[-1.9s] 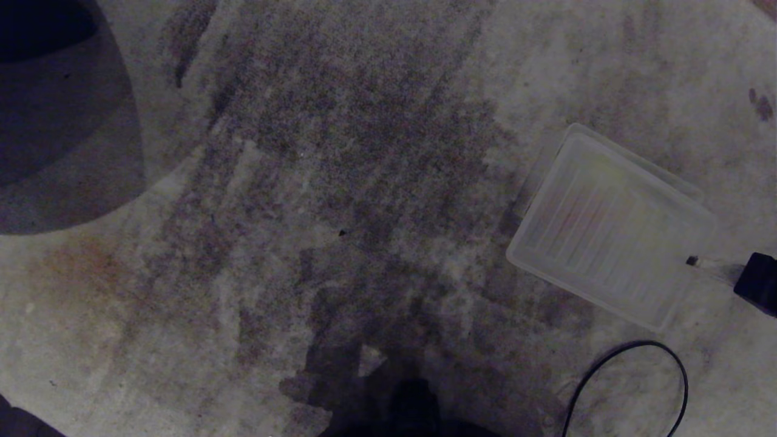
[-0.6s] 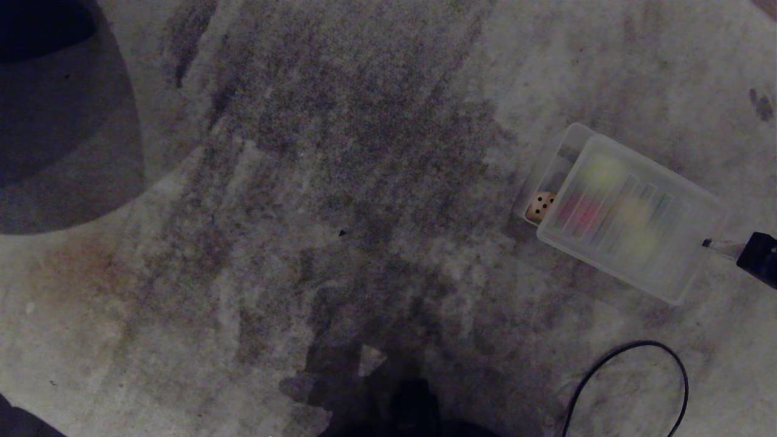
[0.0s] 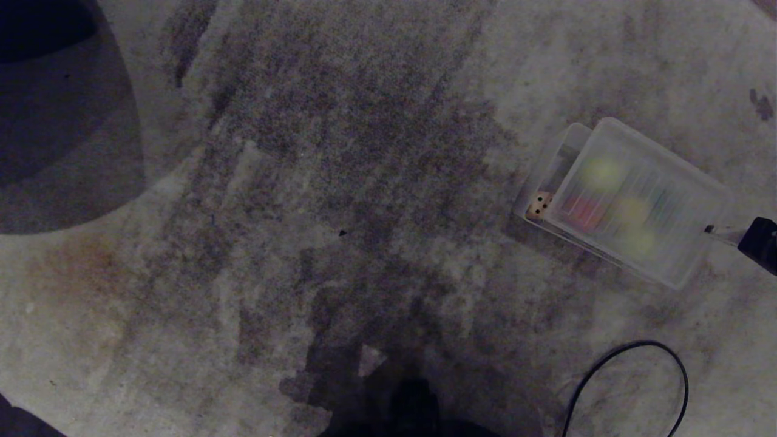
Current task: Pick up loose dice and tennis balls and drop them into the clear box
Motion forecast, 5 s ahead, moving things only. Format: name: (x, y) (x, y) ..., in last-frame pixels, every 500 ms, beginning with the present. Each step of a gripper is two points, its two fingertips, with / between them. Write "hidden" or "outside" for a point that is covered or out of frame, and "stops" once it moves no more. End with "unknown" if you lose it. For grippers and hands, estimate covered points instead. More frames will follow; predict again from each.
translucent plastic box lid: (640, 202) (637, 200) (633, 198) (630, 194) (623, 193) (617, 202) (620, 214) (622, 224) (622, 223) (625, 217) (627, 210)
right gripper: (707, 228)/(708, 231) (700, 226)/(701, 229) (694, 224)/(695, 227) (689, 222)/(690, 225) (684, 220)/(685, 224) (680, 222)/(681, 226) (684, 230)/(685, 233) (687, 236)/(689, 239) (688, 235)/(690, 239) (689, 230)/(690, 234) (689, 226)/(690, 230)

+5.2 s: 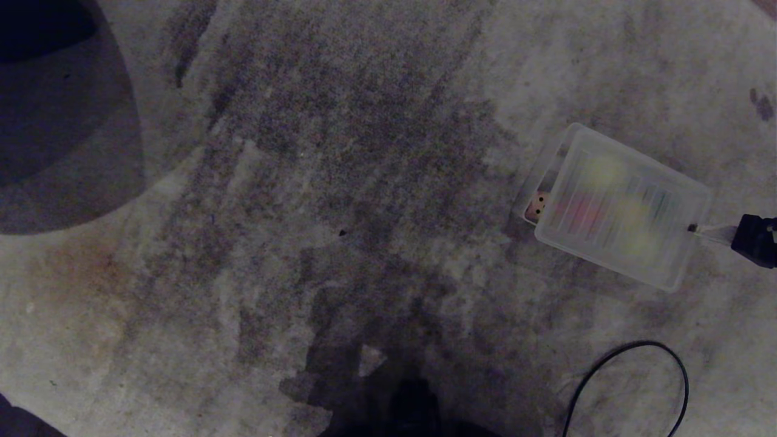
right gripper: (688, 226)/(690, 229) (684, 221)/(695, 233) (698, 227)/(720, 245) (682, 258)/(697, 276) (654, 274)/(656, 279) (632, 277)/(634, 283) (637, 270)/(639, 275) (644, 262)/(647, 267) (651, 252)/(653, 256) (658, 234)/(659, 239) (662, 216)/(664, 221)

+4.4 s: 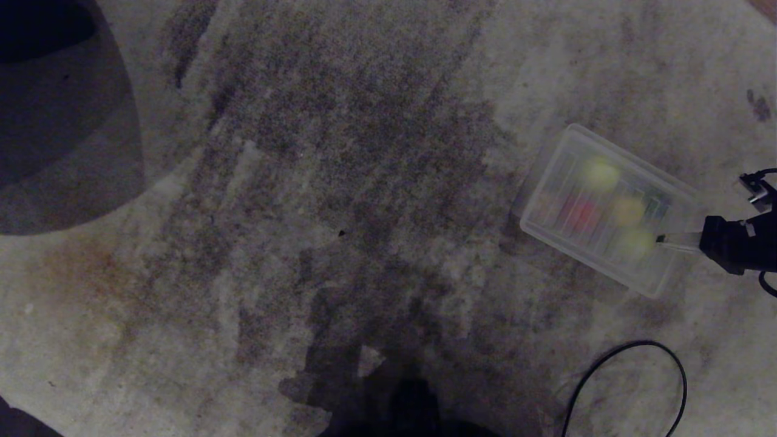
right gripper: (657, 238)/(658, 243) (661, 220)/(663, 225) (665, 202)/(668, 206) (674, 191)/(676, 196) (678, 186)/(679, 191) (672, 190)/(673, 195) (675, 196)/(675, 201) (679, 221)/(681, 227) (686, 258)/(687, 263) (691, 293)/(693, 297) (678, 289)/(679, 293)

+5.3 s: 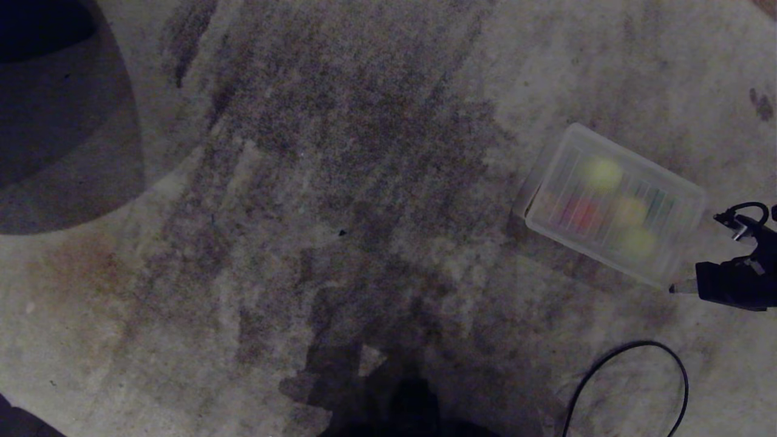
translucent plastic box lid: (619, 206) (616, 203) (616, 203) (616, 203) (616, 203) (616, 203) (616, 203) (616, 203) (608, 207) (590, 220) (574, 235)
right gripper: (669, 286)/(670, 290) (662, 282)/(663, 285) (667, 285)/(668, 289) (696, 322)/(698, 326) (737, 405)/(740, 411) outside outside outside outside outside outside

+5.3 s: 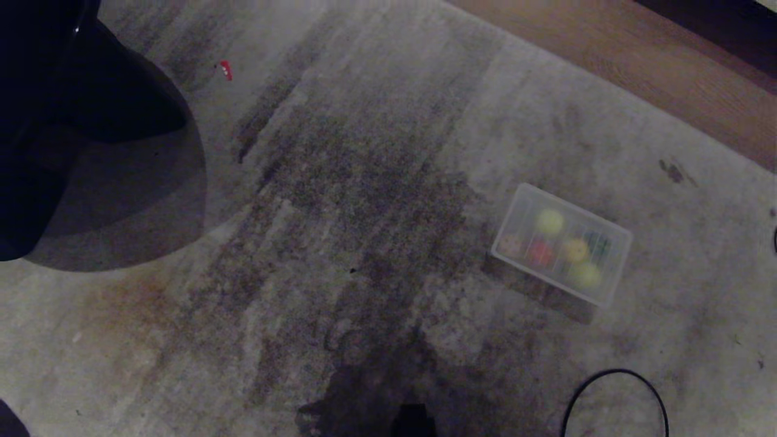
translucent plastic box lid: (563, 244) (553, 258) (541, 273) (535, 288) (528, 303) (525, 321) (521, 337) (518, 354) (520, 366) (532, 372) (607, 409)

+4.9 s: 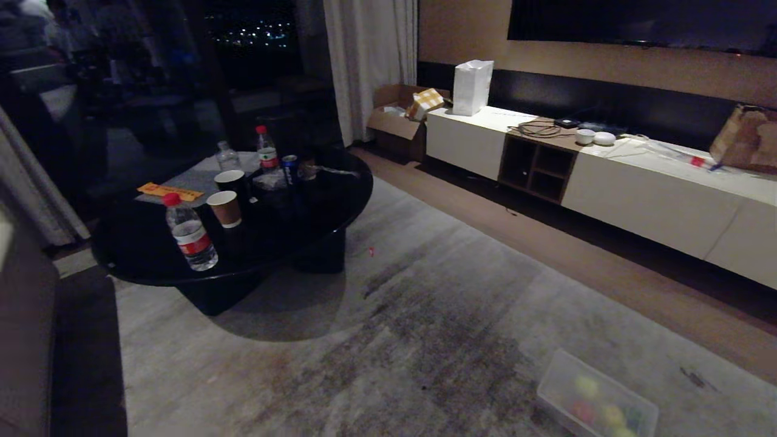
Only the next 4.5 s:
translucent plastic box lid: (599, 405) (659, 433) hidden hidden hidden hidden (704, 430) (688, 410) (681, 402) (682, 402)

